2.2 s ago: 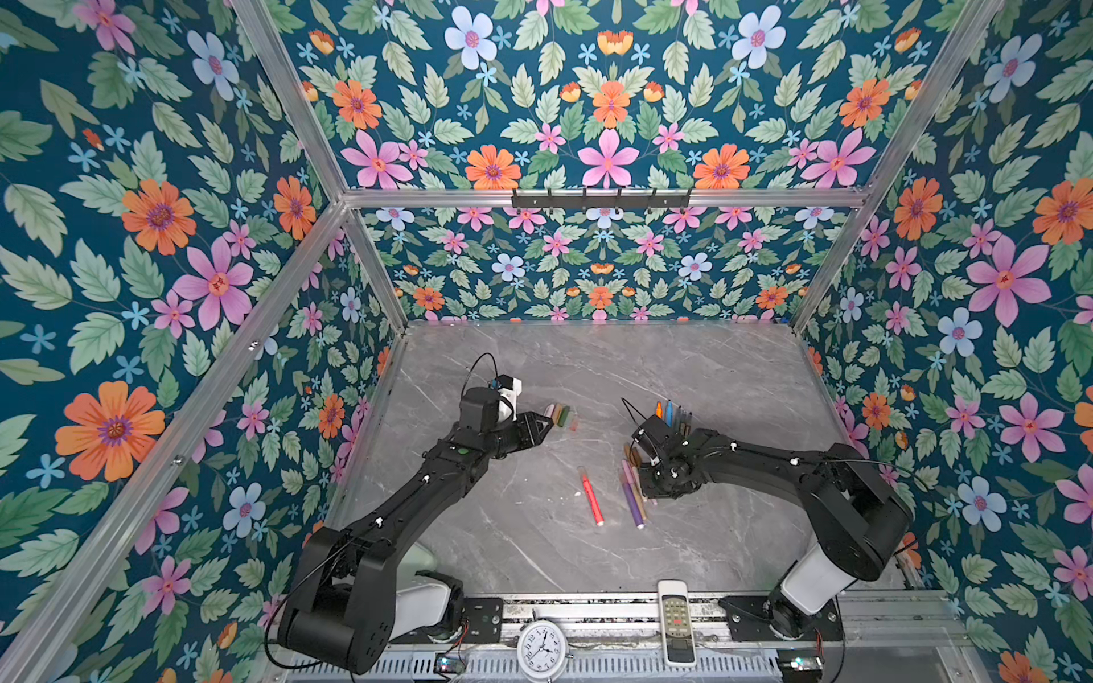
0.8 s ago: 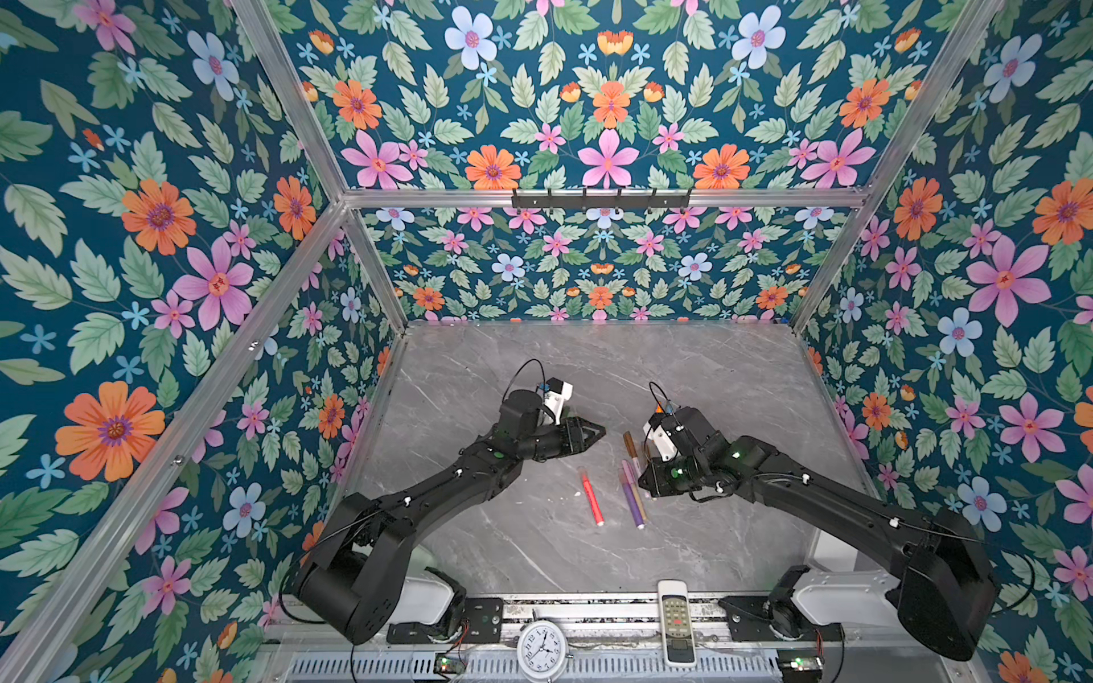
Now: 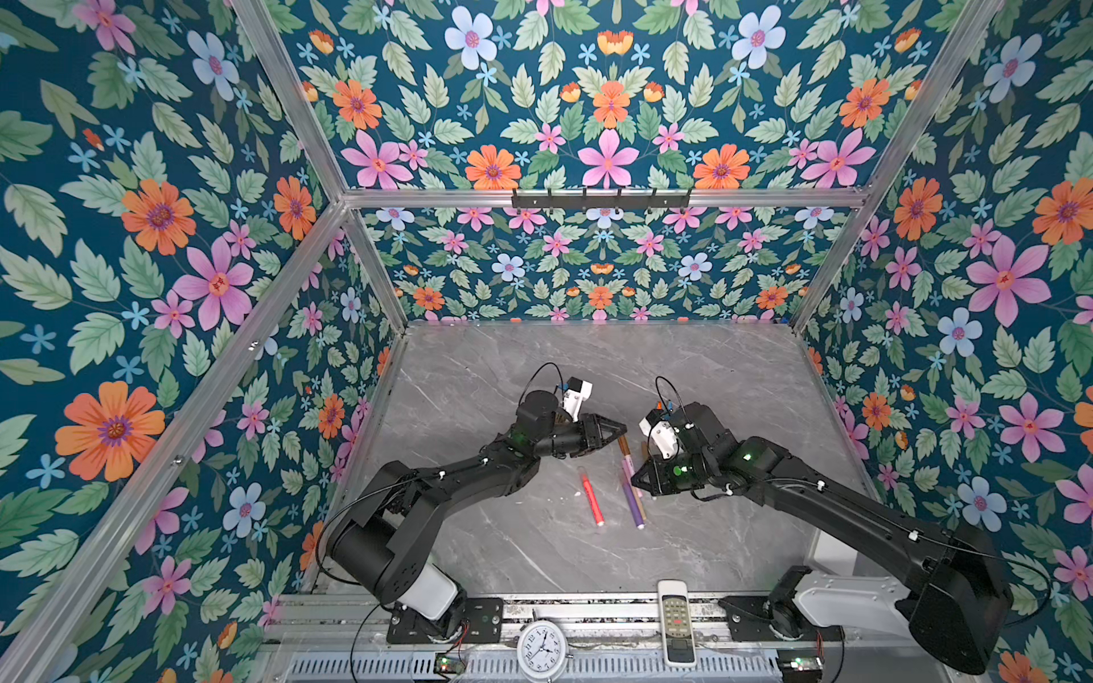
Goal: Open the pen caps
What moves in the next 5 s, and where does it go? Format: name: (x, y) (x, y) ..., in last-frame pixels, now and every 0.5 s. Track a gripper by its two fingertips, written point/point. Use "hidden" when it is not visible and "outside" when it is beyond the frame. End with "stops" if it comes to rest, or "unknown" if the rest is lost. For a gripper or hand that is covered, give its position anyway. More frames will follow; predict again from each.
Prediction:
pale pink pen body: (632, 473) (632, 473) (633, 472) (644, 486) (680, 484) (696, 461) (697, 447) (692, 442) stops
brown pen cap: (623, 446) (626, 446) (620, 430) (600, 384) (571, 406) hidden hidden hidden hidden (512, 389) (508, 397)
robot's left gripper: (620, 432)/(626, 429) (630, 433)/(631, 433) (630, 435)/(632, 434) (595, 356)/(597, 355) (575, 400)/(577, 399) (532, 413)/(535, 413) (534, 407)/(537, 406) (538, 404)/(541, 403) (538, 397)/(540, 396) (512, 377)/(515, 376) (507, 392)/(510, 392)
robot's right gripper: (633, 481)/(635, 481) (631, 479)/(635, 478) (625, 470)/(631, 469) (635, 496)/(638, 496) (673, 481)/(676, 481) (695, 454)/(697, 456) (695, 448)/(697, 449) (686, 437)/(698, 444) (689, 443)/(703, 451) (690, 460)/(703, 467) (686, 457)/(699, 461)

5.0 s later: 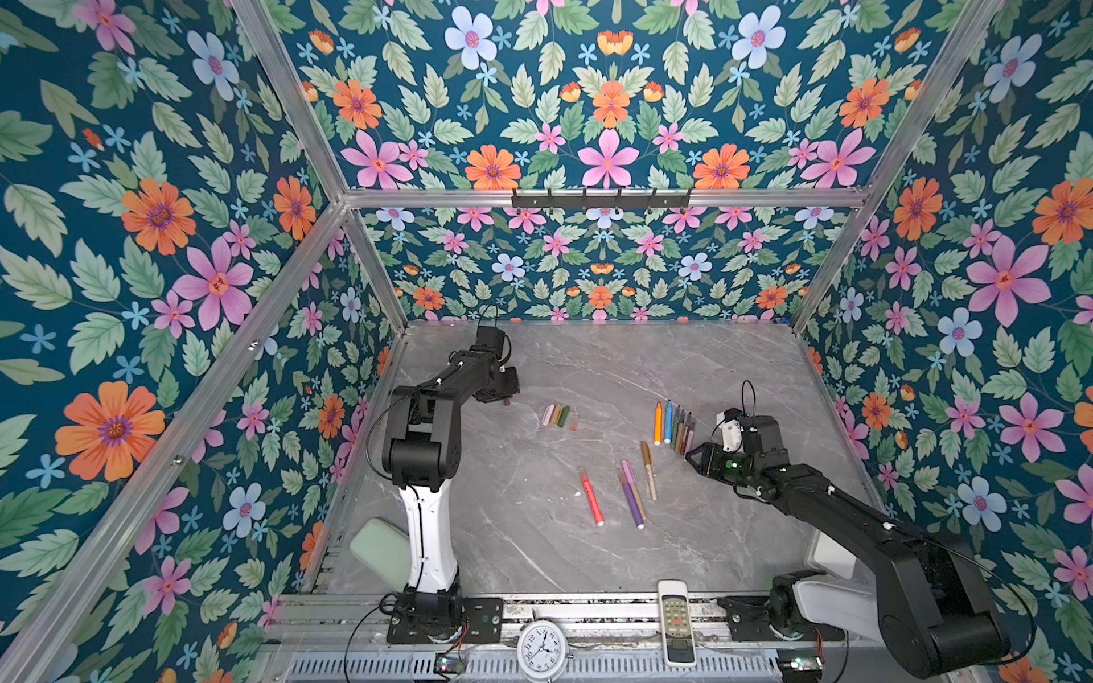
brown pen cap: (507, 398) (507, 398) (526, 401) (531, 412) (534, 413) stops
robot's left gripper: (506, 393)/(509, 393) (508, 394)/(511, 394) (529, 398)/(532, 398) (530, 408)/(536, 408) (536, 409)/(545, 409) (540, 408)/(548, 408) (521, 362)/(532, 363) (533, 337)/(544, 336) (535, 355)/(545, 354) (533, 356)/(542, 355) (543, 365)/(552, 362)
robot's right gripper: (686, 456)/(700, 461) (694, 454)/(708, 458) (703, 473)/(721, 477) (700, 475)/(718, 480) (700, 475)/(718, 480) (701, 475)/(719, 479) (690, 481)/(707, 484) (661, 492)/(675, 491) (650, 490)/(661, 490) (655, 496)/(663, 495) (651, 485)/(652, 485)

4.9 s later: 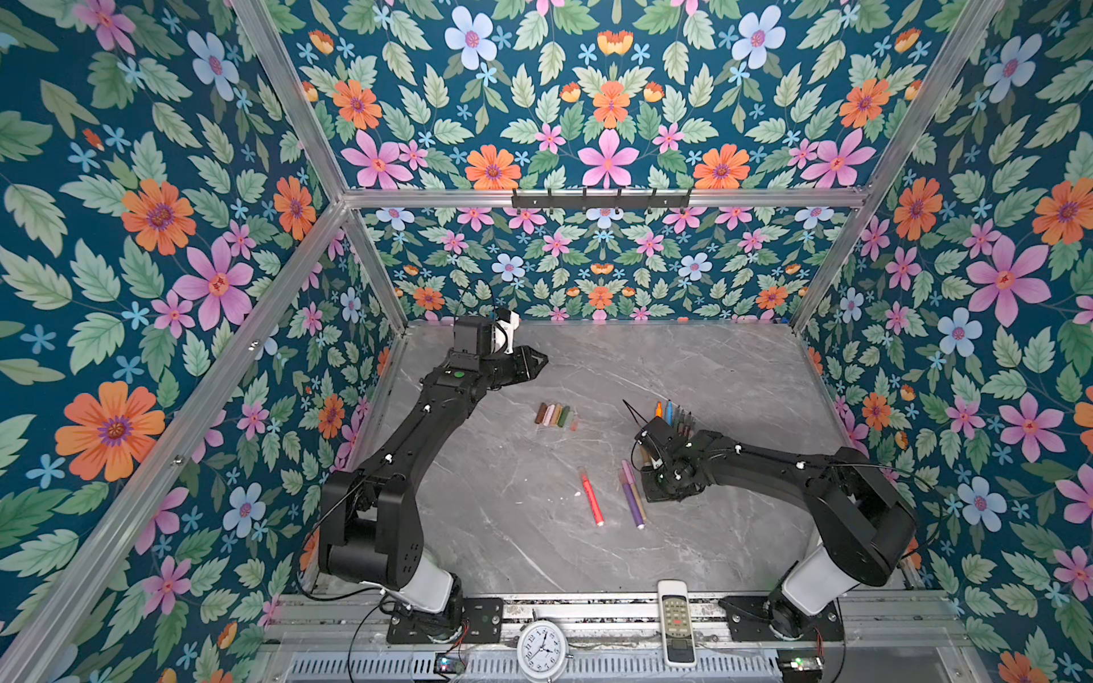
beige pen body: (649, 475) (620, 442) (602, 421) (598, 419) (598, 416) (597, 418) (596, 424) (591, 412) (583, 397) (591, 401) (614, 413)
ochre pen cap: (644, 454) (614, 419) (595, 397) (593, 393) (593, 391) (591, 396) (588, 403) (578, 393) (568, 378) (577, 382) (603, 392)
robot's left gripper: (539, 361)/(548, 359) (571, 380)/(579, 376) (588, 385)/(595, 379) (594, 385)/(598, 383) (598, 384)/(600, 383) (596, 383)/(598, 382) (586, 394)/(587, 392) (570, 374)/(571, 373) (567, 368)/(568, 367) (571, 369)/(572, 368) (611, 387)/(612, 385)
robot's right gripper: (654, 492)/(656, 492) (621, 456)/(622, 456) (605, 439)/(606, 439) (601, 433)/(602, 433) (595, 426)/(602, 426) (595, 427)/(597, 426) (593, 443)/(595, 443) (618, 478)/(618, 478) (630, 482)/(630, 482) (633, 460)/(652, 459) (615, 423)/(630, 420)

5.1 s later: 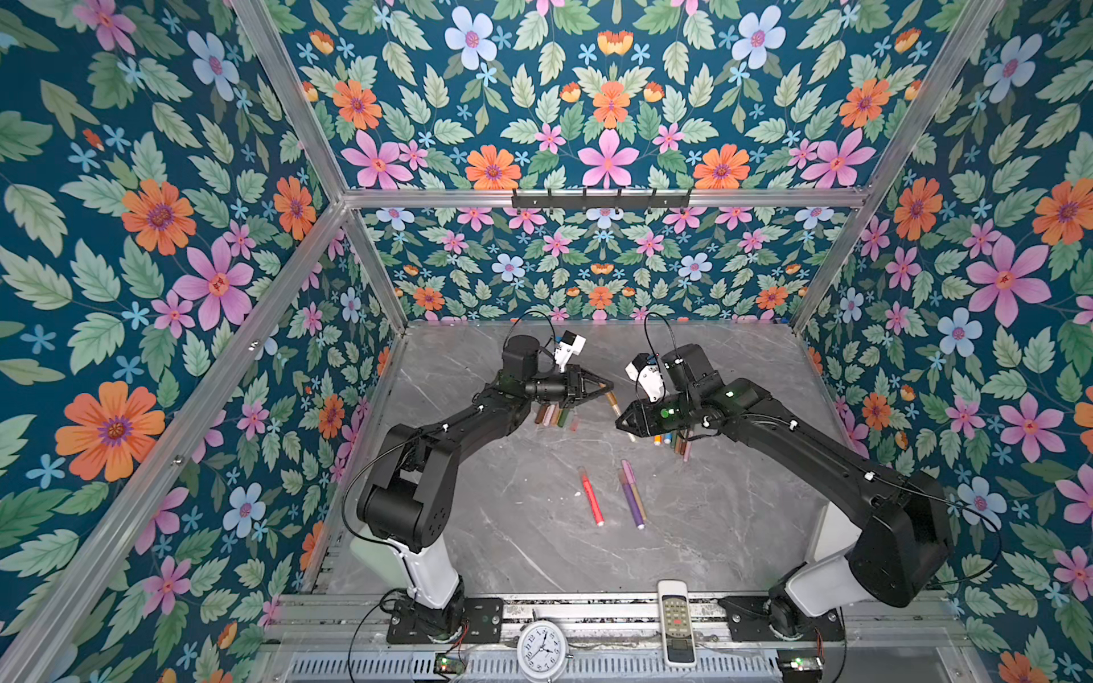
beige pen body: (618, 415) (620, 418) (622, 417) (624, 416) (627, 415) (614, 415) (606, 415) (605, 417) (605, 420) (602, 429) (593, 402)
ochre pen cap: (608, 394) (611, 394) (615, 393) (619, 391) (623, 389) (611, 393) (603, 394) (603, 394) (602, 398) (596, 407) (583, 381)
robot's left gripper: (611, 386)/(612, 385) (610, 386)/(613, 382) (598, 386)/(609, 382) (598, 387)/(609, 383) (599, 389)/(609, 385) (602, 390)/(610, 385) (607, 388)/(609, 387) (608, 387)/(609, 387) (606, 388)/(607, 387) (600, 400)/(601, 398) (582, 371)/(583, 371)
robot's right gripper: (618, 424)/(626, 422) (620, 427)/(621, 427) (631, 427)/(633, 428) (628, 428)/(630, 428) (625, 426)/(627, 427) (613, 424)/(614, 424) (605, 424)/(606, 424) (604, 419)/(612, 420) (599, 420)/(601, 420) (611, 439)/(612, 439) (612, 470)/(621, 471)

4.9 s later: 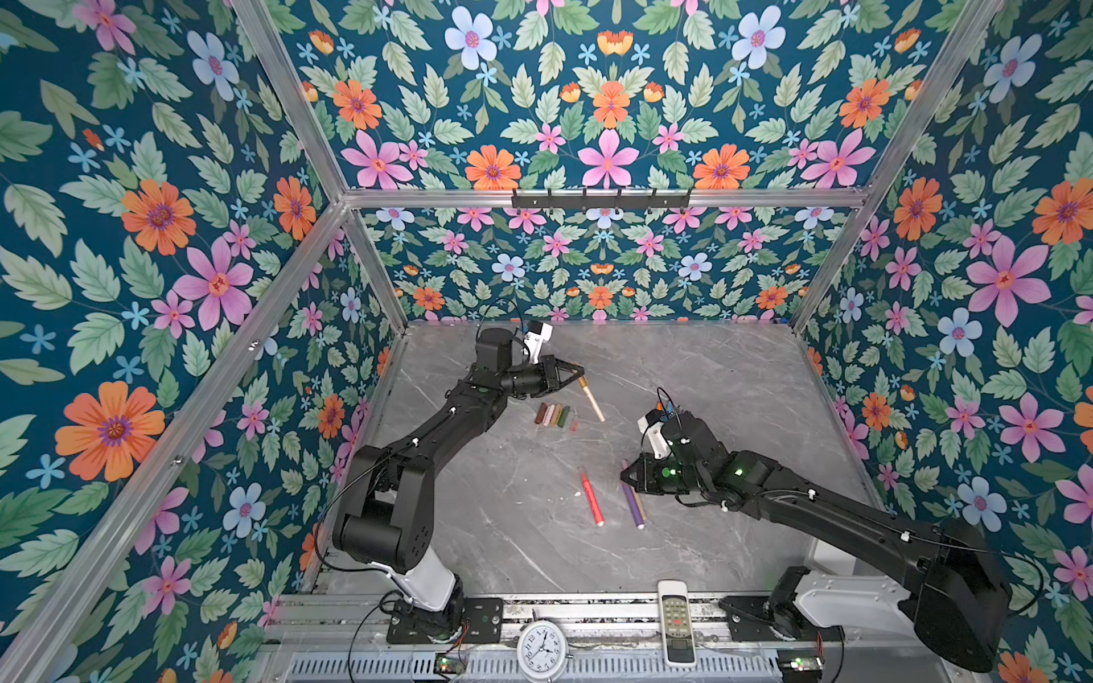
beige pen body: (593, 401) (595, 404) (596, 414) (596, 433) (572, 393) (585, 395) (605, 413) (606, 412) (608, 412) (611, 413) (616, 416)
ochre pen cap: (582, 381) (585, 382) (588, 392) (589, 410) (560, 374) (574, 375) (597, 390) (599, 388) stops
robot's left gripper: (582, 372)/(584, 371) (586, 373)/(588, 372) (587, 377)/(589, 376) (589, 397)/(591, 396) (550, 351)/(552, 350) (574, 359)/(576, 358) (603, 393)/(605, 392) (606, 398)/(614, 395) (615, 400)/(615, 400) (615, 393)/(620, 391) (621, 391)/(622, 390)
robot's right gripper: (621, 475)/(621, 475) (601, 419)/(621, 417) (591, 424)/(593, 423) (599, 449)/(601, 449) (607, 491)/(607, 491) (604, 464)/(627, 457) (608, 438)/(624, 431) (610, 437)/(613, 436) (606, 430)/(608, 430) (608, 436)/(610, 436) (603, 423)/(614, 420)

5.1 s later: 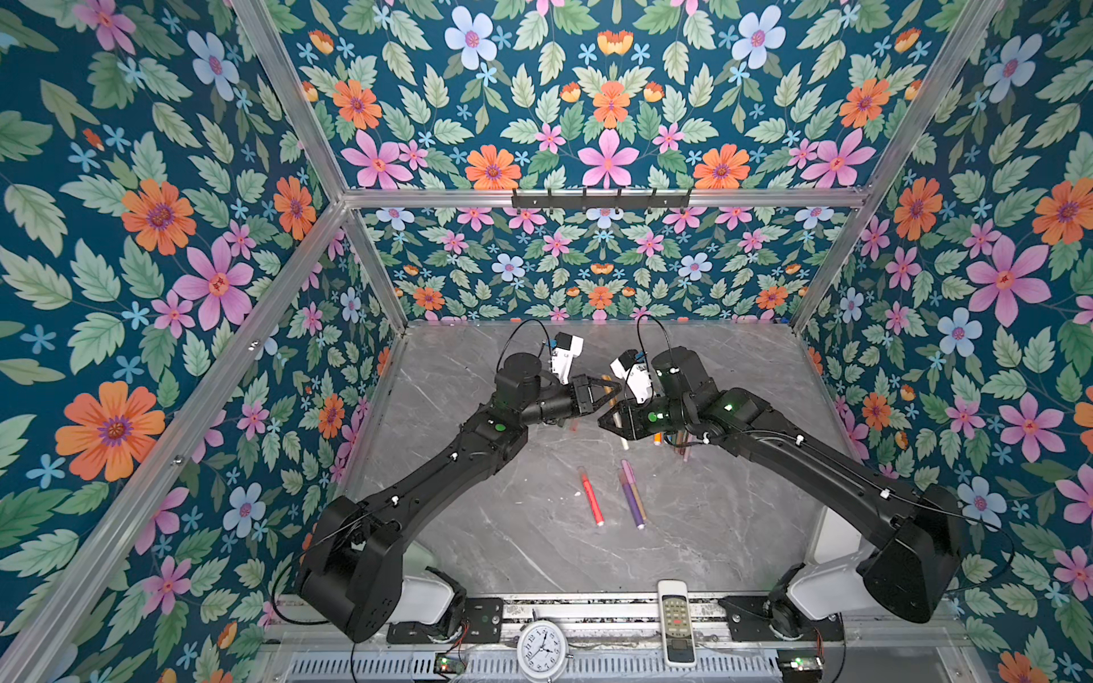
beige pen body: (617, 417) (637, 464) (668, 462) (692, 483) (705, 490) stops
ochre pen cap: (608, 388) (545, 321) (552, 376) hidden hidden (535, 413) stops
robot's left gripper: (619, 389)/(621, 388) (572, 318)/(574, 316) (546, 379)/(549, 379) (525, 399)/(528, 399) (530, 411)/(534, 411) (532, 412)/(538, 412) (530, 402)/(540, 401) (530, 407)/(530, 407) (531, 410)/(533, 410) (533, 410)/(535, 410) (520, 377)/(525, 377)
robot's right gripper: (602, 420)/(607, 419) (628, 477)/(630, 476) (653, 462)/(655, 462) (678, 489)/(680, 489) (691, 499)/(693, 499) stops

